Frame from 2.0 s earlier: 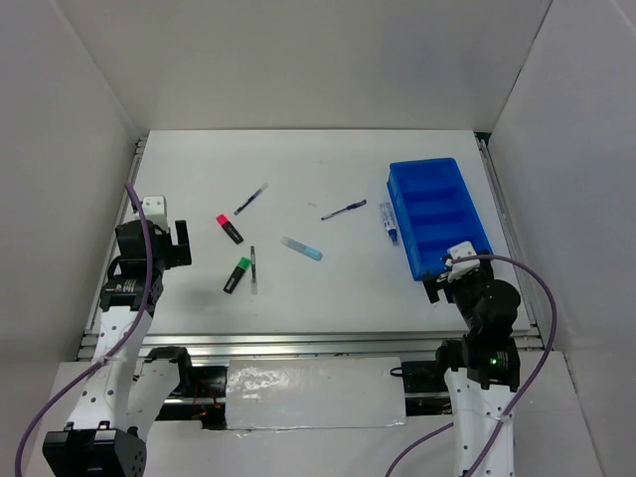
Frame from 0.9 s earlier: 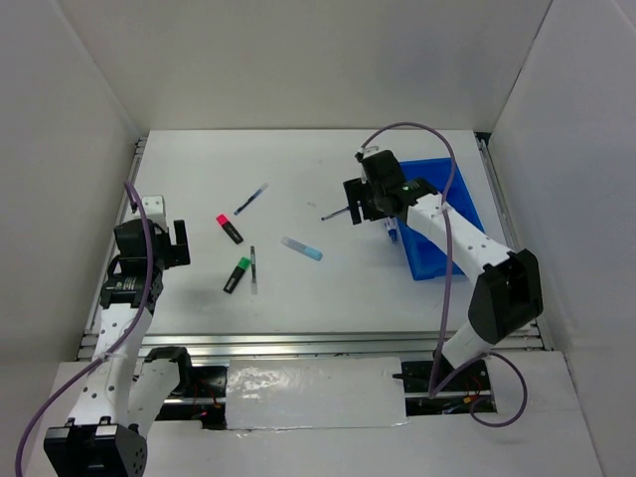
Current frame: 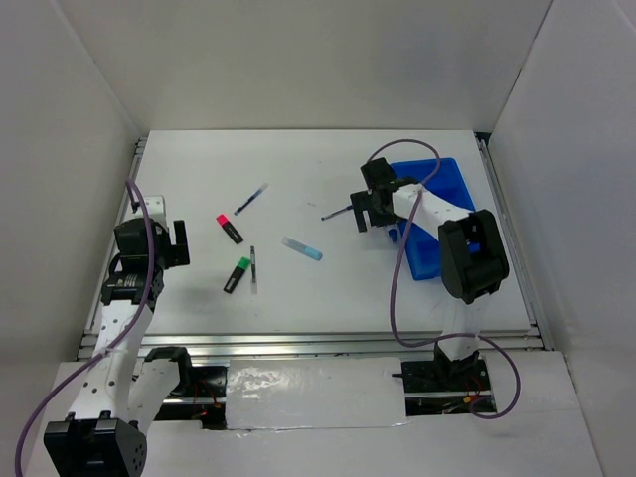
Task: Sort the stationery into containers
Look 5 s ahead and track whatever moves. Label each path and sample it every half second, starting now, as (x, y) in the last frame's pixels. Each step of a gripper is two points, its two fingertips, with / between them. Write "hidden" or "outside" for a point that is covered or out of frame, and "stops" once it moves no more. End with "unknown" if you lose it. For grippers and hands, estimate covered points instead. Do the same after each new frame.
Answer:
clear glue bottle with blue cap: (389, 223) (389, 223) (386, 223) (379, 224) (372, 226) (383, 183) (428, 164) (433, 158) (424, 180) (416, 181) hidden
robot's left gripper: (141, 250)/(178, 246) (142, 250)/(179, 246) (141, 250)/(178, 247) (141, 250)/(178, 247) (141, 250)/(178, 247) (141, 249)/(179, 247) (141, 249)/(178, 246) (140, 251)/(177, 247) (137, 252)/(174, 247) (144, 247)/(180, 258) (130, 270)/(161, 281)
robot's right gripper: (366, 229)/(395, 222) (366, 226)/(395, 219) (364, 221)/(391, 215) (363, 225)/(387, 221) (367, 226)/(377, 224) (373, 182)/(382, 183) (432, 152)/(437, 161) (431, 153)/(435, 162) (424, 155)/(432, 174) (421, 137)/(434, 153) (401, 180)/(421, 180)

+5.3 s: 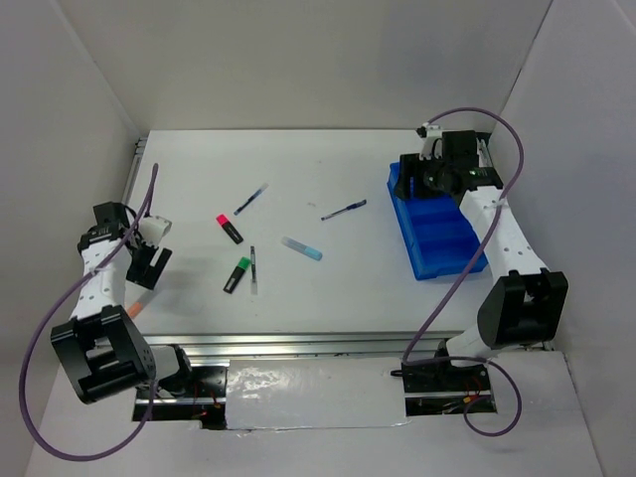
orange highlighter: (140, 304) hidden (159, 285) (221, 232) (259, 240) (268, 264) (271, 277) (271, 277) (278, 268) (360, 222) (425, 191)
robot's left gripper: (121, 273)/(150, 286) (128, 297)/(152, 305) (148, 292)/(156, 294) (209, 203)/(216, 208) (265, 244)/(270, 247) (271, 273)/(276, 277) (272, 275)/(277, 280) (272, 275)/(276, 280) (268, 272)/(279, 282) (238, 221)/(262, 232) (243, 225)/(266, 238)
robot's right gripper: (393, 193)/(413, 190) (390, 196)/(410, 191) (388, 210)/(406, 198) (377, 224)/(384, 206) (320, 271)/(318, 258) (300, 276)/(295, 265) (295, 275)/(288, 263) (286, 269)/(280, 259) (283, 263)/(283, 262) (375, 212)/(374, 210) (439, 190)/(439, 187)

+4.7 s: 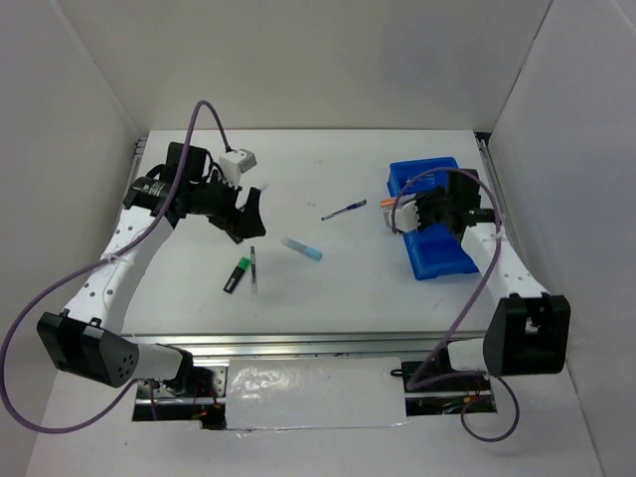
orange highlighter: (403, 200) (425, 191) hidden hidden (436, 205) (436, 205) (436, 205) (436, 205) hidden (436, 205) hidden
light blue highlighter: (302, 248) (302, 248) (302, 248) (302, 248) (302, 248) (302, 249) (299, 253) (305, 237) (325, 188) (326, 183) (352, 164)
robot's left gripper: (241, 217)/(265, 231) (243, 229)/(266, 241) (247, 231)/(270, 247) (268, 224)/(281, 246) (306, 231)/(307, 245) (309, 247)/(307, 262) (310, 252)/(307, 262) (313, 232)/(316, 239) (329, 171)/(335, 176) (330, 169)/(336, 171) (318, 163)/(336, 168)
robot's right gripper: (417, 198)/(416, 195) (446, 195)/(445, 192) (453, 197)/(452, 192) (449, 188)/(449, 176) (453, 170)/(464, 161) (447, 198)/(458, 192) (443, 202)/(454, 197) (432, 204)/(440, 200) (348, 206)/(355, 199) (317, 190)/(324, 186) (340, 173)/(340, 173)

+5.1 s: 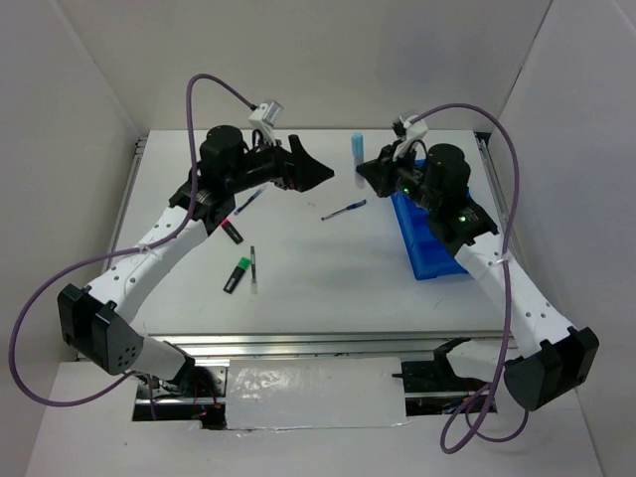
light blue highlighter: (358, 160) hidden hidden hidden hidden (432, 210) (432, 210) (432, 210) hidden hidden hidden
black highlighter with pink cap: (230, 229) (230, 229) (230, 229) (230, 229) (230, 229) (230, 229) (231, 229) (241, 216) (266, 180) (272, 181) (277, 185)
robot's left gripper: (311, 164)/(332, 170) (281, 168)/(302, 181) (276, 186)/(295, 198) (244, 188)/(269, 194) (204, 202)/(235, 197) (205, 222)/(226, 217) (218, 228)/(235, 222) (232, 221)/(240, 217) (264, 162)/(271, 158) (268, 172)/(275, 167) (269, 175)/(275, 171)
robot's right gripper: (360, 166)/(360, 166) (432, 199)/(432, 198) (446, 194)/(446, 192) (440, 195)/(439, 194) (440, 201)/(439, 191) (444, 169)/(450, 159) (432, 175)/(439, 166) (395, 182)/(402, 173) (295, 171)/(301, 165) (270, 177)/(278, 172) (265, 187)/(274, 183)

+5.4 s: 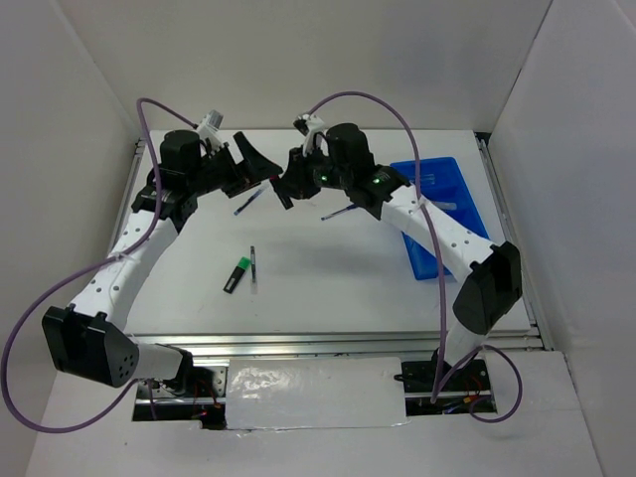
black highlighter with pink cap: (280, 188) hidden hidden hidden (446, 228) (446, 228) (446, 228) (446, 228) hidden hidden hidden
black highlighter with green cap: (237, 275) (237, 275) (237, 275) (237, 275) (237, 275) (237, 275) (235, 274) (260, 211) (281, 186) (285, 189) (290, 187)
robot's left gripper: (261, 180)/(281, 168) (241, 173)/(271, 175) (232, 194)/(263, 196) (220, 213)/(252, 213) (219, 249)/(247, 253) (230, 261)/(249, 266) (233, 263)/(244, 266) (238, 207)/(246, 206) (279, 171)/(287, 170) (284, 175)/(291, 173) (280, 173)/(292, 170)
robot's right gripper: (277, 186)/(279, 184) (426, 197)/(427, 193) (451, 210)/(451, 207) (449, 227)/(446, 212) (442, 197)/(452, 166) (430, 165)/(461, 146) (414, 187)/(441, 171) (368, 208)/(387, 192) (298, 197)/(320, 184) (279, 190)/(299, 182) (281, 186)/(284, 185)

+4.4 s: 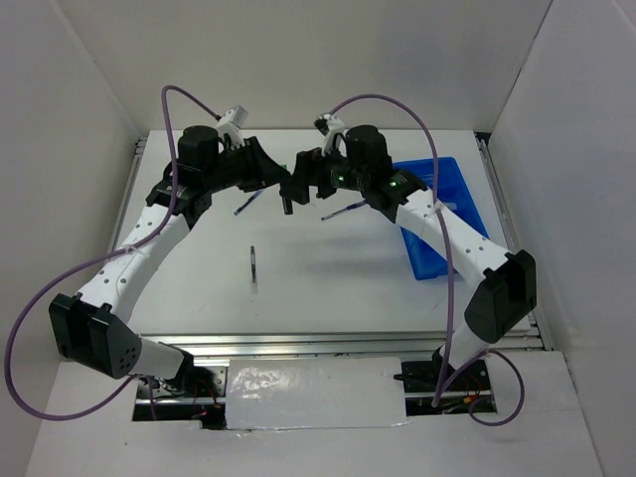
black highlighter with green cap: (285, 190) (287, 187) (313, 190) hidden hidden hidden (442, 235) stops
blue pen with clear cap: (250, 199) (250, 199) (250, 199) (250, 199) (250, 199) (250, 199) (250, 199) (250, 199) (256, 201) (285, 188) (308, 173)
robot's left gripper: (283, 175)/(290, 173) (283, 173)/(290, 171) (252, 168)/(278, 162) (238, 195)/(267, 201) (234, 205)/(263, 209) (223, 204)/(254, 210) (235, 202)/(247, 207) (237, 193)/(249, 200) (242, 202)/(244, 203) (285, 182)/(287, 182) (305, 187)/(306, 186)
robot's right gripper: (280, 192)/(302, 182) (281, 186)/(284, 185) (302, 191)/(305, 188) (441, 208)/(442, 202) (449, 218)/(449, 213) (449, 236)/(446, 221) (439, 195)/(441, 177) (419, 182)/(436, 168) (409, 191)/(425, 183) (363, 178)/(375, 176) (315, 170)/(326, 166)

